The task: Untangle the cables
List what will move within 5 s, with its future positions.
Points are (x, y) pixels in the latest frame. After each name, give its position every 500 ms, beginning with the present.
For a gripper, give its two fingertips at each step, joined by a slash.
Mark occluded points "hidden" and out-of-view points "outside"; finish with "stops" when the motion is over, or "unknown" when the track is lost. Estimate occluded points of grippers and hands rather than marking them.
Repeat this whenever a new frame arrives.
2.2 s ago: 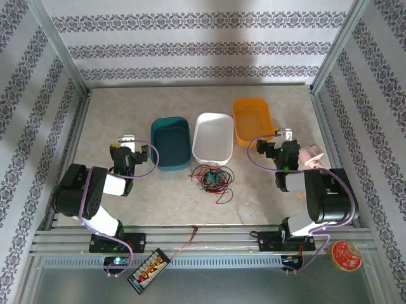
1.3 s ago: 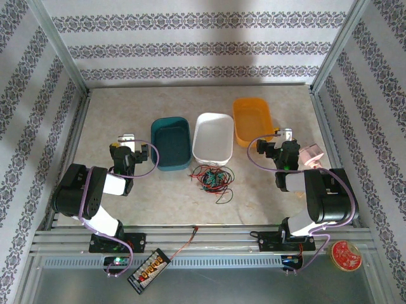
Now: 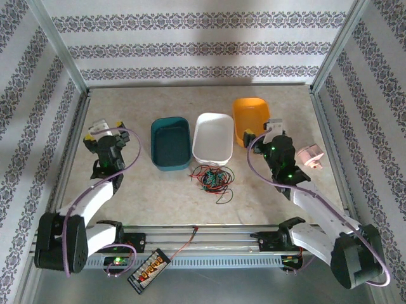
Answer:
red cables: (212, 178) (212, 178) (212, 178) (216, 177) (219, 175) (221, 175) (223, 175) (222, 176) stops
green cable: (213, 177) (213, 177) (213, 177) (217, 174) (223, 171) (230, 169) (236, 167) (233, 166) (226, 166) stops
green cable: (214, 179) (214, 179) (214, 179) (217, 176) (220, 173) (221, 173) (223, 172) (220, 173) (216, 175) stops
green cable: (210, 181) (210, 181) (210, 181) (213, 178) (216, 176) (217, 175) (218, 175) (216, 176) stops
robot's left gripper: (93, 134)/(116, 124) (152, 150)/(175, 152) (170, 165)/(192, 169) (177, 165)/(198, 173) (199, 166)/(216, 179) (212, 173)/(218, 178) (213, 175)/(214, 176) (210, 176)/(210, 176) (203, 179)/(204, 179) stops
robot's right gripper: (248, 130)/(269, 129) (208, 173)/(217, 167) (210, 173)/(211, 173) (217, 167)/(218, 167) (223, 166)/(223, 166) (229, 162)/(229, 162) (252, 158)/(252, 158) (264, 162)/(264, 162) (286, 160)/(286, 160) (243, 151)/(254, 154) (231, 158)/(233, 158)

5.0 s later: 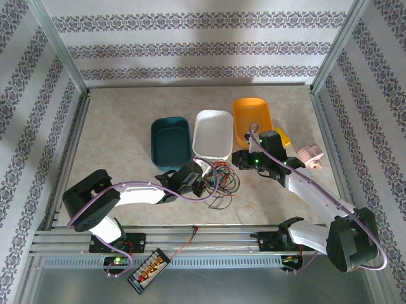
red cables: (219, 177) (223, 173) (228, 170) (231, 169) (232, 171) (233, 172) (233, 172) (231, 173) (231, 172) (225, 173) (223, 170)
black cables: (222, 184) (225, 184) (229, 182) (232, 181) (232, 183) (233, 185) (232, 185) (230, 183) (227, 183) (219, 182) (215, 181)
green cable: (225, 167) (233, 163) (242, 159) (253, 157) (253, 161) (243, 166) (242, 167) (243, 168) (250, 169) (239, 175) (240, 169)
green cable: (217, 175) (223, 171) (229, 167) (235, 166) (236, 168) (234, 173) (231, 174) (227, 175) (226, 173) (220, 176) (219, 170)
green cable: (214, 178) (219, 175) (223, 172) (227, 170) (228, 172) (228, 176) (225, 181) (218, 187) (212, 188) (206, 186) (202, 182)
robot's left gripper: (206, 179)/(206, 179) (209, 177)/(209, 177) (213, 172)/(213, 172) (209, 174)/(210, 174) (206, 177)/(208, 178) (214, 170)/(224, 180) (229, 177)/(231, 180) (224, 172)/(224, 172) (208, 170)/(209, 171) (205, 168)/(205, 169) (201, 168)/(202, 168)
robot's right gripper: (231, 158)/(233, 158) (245, 150)/(245, 150) (269, 142)/(269, 142) (280, 141)/(280, 141) (279, 145)/(279, 145) (259, 149)/(259, 149) (255, 148)/(255, 148) (272, 153)/(272, 153) (291, 160)/(291, 160) (263, 160)/(263, 160) (268, 156)/(268, 156)

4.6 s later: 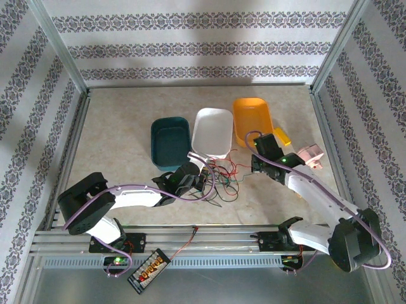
red cables: (223, 172) (223, 170) (224, 170) (226, 171) (231, 170) (232, 170) (232, 170) (231, 169) (230, 169) stops
green cable: (237, 177) (241, 167) (238, 171) (235, 175) (245, 171) (247, 169) (247, 167) (248, 164) (253, 164) (264, 165) (276, 164)
green cable: (219, 177) (219, 168) (218, 172) (216, 175) (224, 173) (225, 174) (226, 174) (225, 173) (223, 170) (221, 169) (218, 169)
green cable: (206, 186) (201, 181) (202, 182) (204, 183) (207, 179) (209, 179) (210, 179) (209, 180) (204, 181) (199, 181) (198, 182)
robot's left gripper: (205, 169)/(205, 169) (198, 167)/(198, 167) (192, 164)/(193, 165) (200, 167)/(201, 167) (193, 165)/(196, 166) (198, 158)/(214, 169) (231, 162)/(240, 173) (230, 171)/(230, 171) (222, 164)/(222, 164) (214, 160)/(214, 160) (212, 159)/(212, 159)
robot's right gripper: (261, 161)/(261, 161) (275, 154)/(275, 154) (287, 158)/(287, 158) (252, 161)/(252, 161) (276, 151)/(276, 151) (270, 153)/(270, 153) (268, 154)/(268, 154) (268, 152)/(268, 152) (279, 155)/(280, 155) (290, 157)/(290, 157) (300, 156)/(300, 156)

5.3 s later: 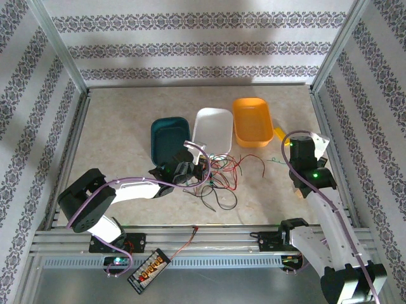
black cables: (213, 187) (213, 187) (213, 187) (213, 187) (213, 187) (213, 187) (213, 187) (214, 186) (220, 183) (225, 181) (226, 180)
green cable: (284, 163) (275, 151) (267, 139) (259, 127) stops
green cable: (217, 168) (218, 170) (219, 171) (220, 172) (220, 172) (219, 172) (219, 172) (220, 170) (227, 161) (231, 155) (241, 152)
green cable: (197, 182) (197, 182) (197, 182) (197, 182) (197, 182) (197, 182) (197, 182) (198, 181) (202, 179) (204, 177) (202, 180)
robot's left gripper: (208, 160)/(208, 160) (210, 162)/(212, 162) (211, 162)/(212, 162) (211, 160)/(213, 161) (209, 157)/(213, 159) (194, 156)/(202, 158) (193, 157)/(201, 158) (197, 159)/(205, 162) (201, 165)/(209, 168) (210, 167)/(220, 173) (220, 170)/(220, 170)
robot's right gripper: (311, 156)/(311, 156) (290, 122)/(290, 122) (277, 115)/(277, 115) (267, 120)/(273, 130) (231, 147)/(242, 150) (218, 162)/(226, 162) (216, 162)/(223, 163) (219, 162)/(219, 162) (235, 149)/(235, 149) (241, 146)/(241, 146) (247, 143)/(247, 143)

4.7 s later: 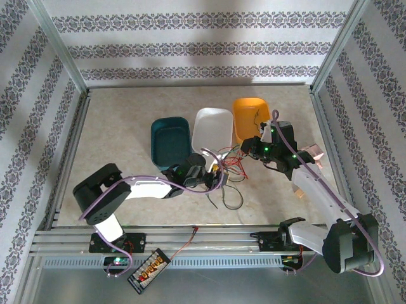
red cables: (231, 165) (228, 160) (220, 161) (214, 163) (212, 164) (212, 164) (214, 164) (216, 163) (213, 167) (209, 171) (209, 170)
black cables: (225, 181) (227, 179) (222, 175) (216, 175) (214, 175) (215, 175) (217, 175) (220, 175) (217, 175) stops
green cable: (232, 155) (247, 150) (263, 153) (275, 157) (274, 149) (258, 128) (248, 119) stops
green cable: (205, 177) (200, 182) (192, 181) (185, 179) (183, 178) (184, 178) (186, 178) (190, 177) (187, 178) (183, 179) (183, 177)
robot's left gripper: (217, 168)/(227, 175) (214, 170)/(214, 170) (199, 170)/(199, 170) (190, 170)/(191, 170) (187, 171)/(187, 171) (190, 171)/(191, 171) (192, 170)/(192, 171) (197, 169)/(197, 169) (191, 158)/(206, 162) (164, 171)/(180, 174) (168, 180)/(182, 184)
robot's right gripper: (240, 146)/(240, 146) (256, 142)/(256, 142) (280, 151)/(280, 151) (297, 157)/(297, 157) (299, 149)/(299, 149) (276, 119)/(276, 119) (260, 107)/(264, 110) (252, 115)/(261, 121) (220, 153)/(230, 153) (200, 170)/(210, 165) (214, 172)/(224, 169)

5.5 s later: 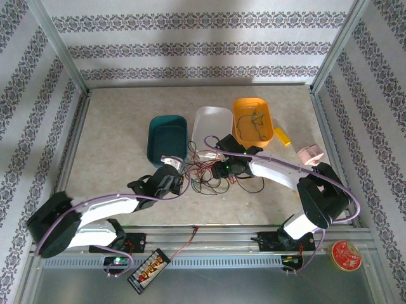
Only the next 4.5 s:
red cables: (209, 169) (209, 168) (210, 169) (212, 170) (215, 171) (219, 174) (219, 177) stops
black cables: (215, 175) (213, 177) (215, 179) (217, 180) (219, 179) (222, 179) stops
green cable: (184, 173) (190, 158) (197, 157) (200, 157) (203, 155) (207, 147) (214, 146) (229, 142) (230, 146) (224, 152)
robot's left gripper: (180, 176)/(180, 176) (180, 164)/(180, 164) (188, 167)/(188, 167) (193, 166)/(193, 166) (188, 160)/(199, 166) (198, 166)/(209, 174) (206, 171)/(206, 171) (193, 174)/(193, 174) (186, 177)/(187, 177) (201, 172)/(212, 180)
robot's right gripper: (216, 173)/(226, 170) (218, 164)/(228, 161) (209, 163)/(218, 158) (202, 159)/(208, 155) (211, 152)/(211, 152) (215, 148)/(215, 148) (221, 146)/(221, 146) (247, 142)/(247, 142) (251, 143)/(251, 143) (229, 156)/(229, 156)

